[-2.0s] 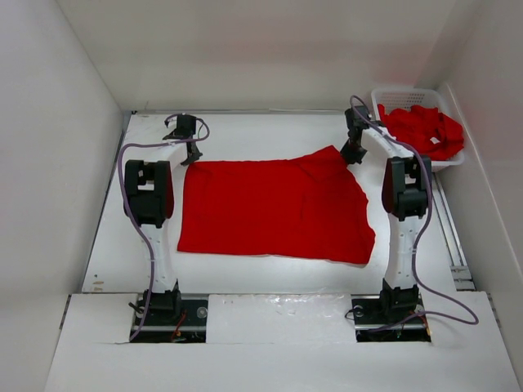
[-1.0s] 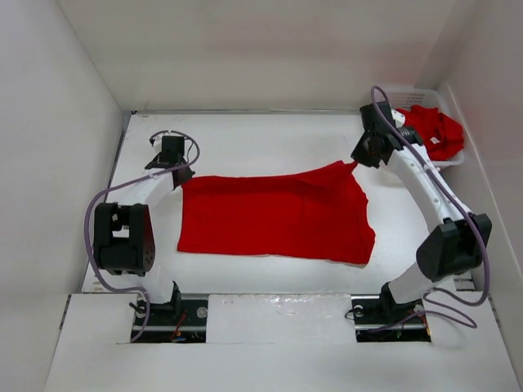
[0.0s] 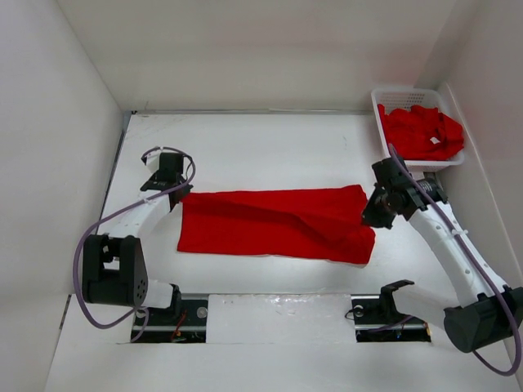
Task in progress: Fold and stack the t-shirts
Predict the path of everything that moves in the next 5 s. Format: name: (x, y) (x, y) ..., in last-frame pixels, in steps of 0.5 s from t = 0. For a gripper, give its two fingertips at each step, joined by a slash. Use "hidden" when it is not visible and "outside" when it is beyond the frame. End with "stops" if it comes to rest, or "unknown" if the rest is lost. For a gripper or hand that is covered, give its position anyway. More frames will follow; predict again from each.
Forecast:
red t-shirt: (277, 224) (277, 224) (277, 224) (277, 224) (277, 224) (275, 222) (276, 213) (282, 199) (285, 205) stops
robot's left gripper: (180, 190)/(181, 190) (180, 202)/(181, 201) (167, 220)/(188, 200) (172, 198)/(193, 178) (199, 204)/(224, 190) (194, 217)/(217, 202) (198, 225)/(221, 210) (238, 244)/(266, 240) (288, 266)/(318, 270) (294, 241)/(325, 244) (218, 241)/(244, 226)
robot's right gripper: (363, 222)/(363, 222) (359, 237)/(359, 237) (360, 237)/(366, 240) (345, 217)/(368, 229) (303, 209)/(328, 216) (316, 212)/(338, 224) (313, 185)/(334, 197) (295, 150)/(316, 160) (268, 144)/(287, 150) (271, 139)/(291, 143) (276, 140)/(300, 141)

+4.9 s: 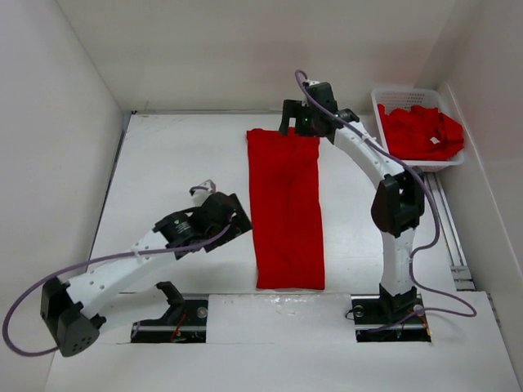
red t-shirt: (286, 208) (286, 208) (290, 195) (292, 192) (292, 192) (292, 192) (292, 192) (292, 194) (293, 196) (293, 179) (293, 173)
robot's left gripper: (225, 239)/(252, 225) (216, 244)/(242, 228) (222, 226)/(248, 212) (235, 225)/(262, 215) (243, 262)/(271, 254) (250, 270)/(278, 264) (258, 265)/(274, 261) (267, 261)/(268, 261) (267, 263)/(268, 263) (265, 224)/(266, 224) (264, 190)/(265, 190)
robot's right gripper: (279, 131)/(303, 132) (274, 160)/(297, 160) (279, 139)/(301, 143) (291, 129)/(315, 133) (321, 207)/(348, 212) (313, 251)/(339, 254) (311, 259)/(332, 262) (320, 262)/(320, 262) (325, 267)/(325, 267) (327, 231)/(327, 231) (324, 203)/(324, 203)

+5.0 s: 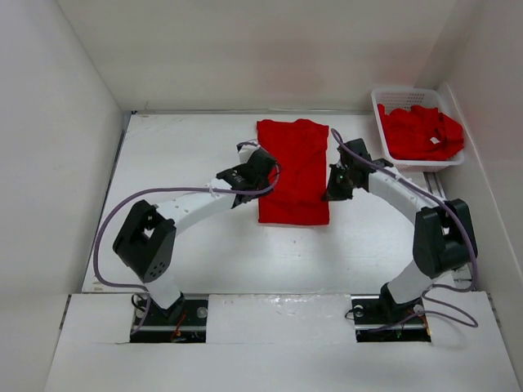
robot's left gripper: (264, 188)/(264, 188) (265, 178)/(266, 177) (264, 173)/(265, 172) (262, 172)/(263, 172) (249, 167)/(273, 158) (238, 171)/(263, 162) (216, 207)/(242, 196) (208, 211)/(234, 199) (205, 213)/(231, 201) (207, 211)/(234, 200) (212, 216)/(238, 206)
robot's right gripper: (324, 199)/(324, 199) (322, 187)/(322, 187) (319, 179)/(319, 179) (317, 177)/(318, 177) (312, 160)/(322, 167) (308, 169)/(331, 172) (288, 182)/(313, 175) (292, 176)/(316, 168) (294, 152)/(318, 147) (301, 154)/(326, 151) (274, 173)/(298, 165)

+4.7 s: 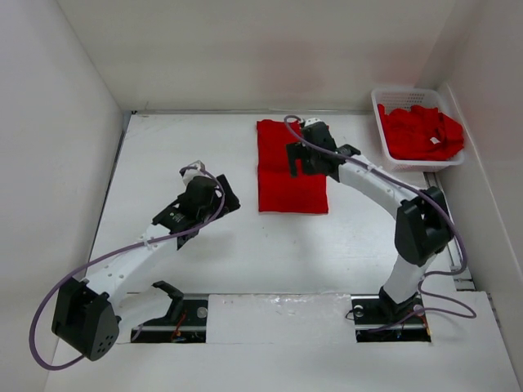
red t-shirt: (293, 167) (293, 167) (293, 167) (293, 167) (293, 167) (293, 167) (293, 174) (293, 188) (293, 192) (292, 185) (290, 178)
robot's left gripper: (211, 210)/(237, 200) (210, 218)/(236, 207) (209, 216)/(235, 205) (235, 211)/(262, 205) (243, 208)/(266, 204) (259, 207)/(265, 206) (263, 222)/(264, 222) (263, 239)/(264, 239) (257, 192)/(258, 192) (260, 162)/(261, 162) (260, 150)/(260, 150)
robot's right gripper: (294, 170)/(320, 164) (266, 164)/(290, 157) (280, 141)/(304, 138) (323, 185)/(350, 190) (319, 203)/(343, 209) (323, 209)/(328, 210) (324, 221)/(324, 221) (338, 236)/(338, 236) (339, 198)/(339, 198) (339, 168)/(339, 168) (332, 158)/(333, 158)

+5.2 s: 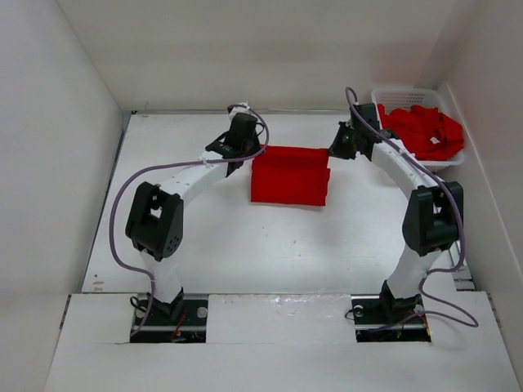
red t-shirt: (290, 176) (290, 174) (289, 173) (289, 173) (288, 173) (268, 165) (212, 141) (172, 129) (162, 131) stops
robot's left gripper: (257, 147)/(258, 147) (262, 145)/(263, 145) (239, 145)/(264, 138) (242, 161)/(267, 158) (254, 172)/(265, 171) (250, 160)/(251, 160) (186, 118)/(187, 118) (150, 115)/(150, 115) (122, 118)/(148, 113) (157, 114)/(184, 108) (216, 148)/(245, 146)
robot's right gripper: (329, 153)/(330, 153) (329, 154)/(330, 155) (318, 144)/(340, 154) (333, 147)/(358, 156) (349, 159)/(374, 169) (369, 167)/(394, 179) (377, 168)/(403, 181) (381, 160)/(407, 175) (377, 162)/(404, 177) (379, 166)/(406, 180) (370, 182)/(396, 194)

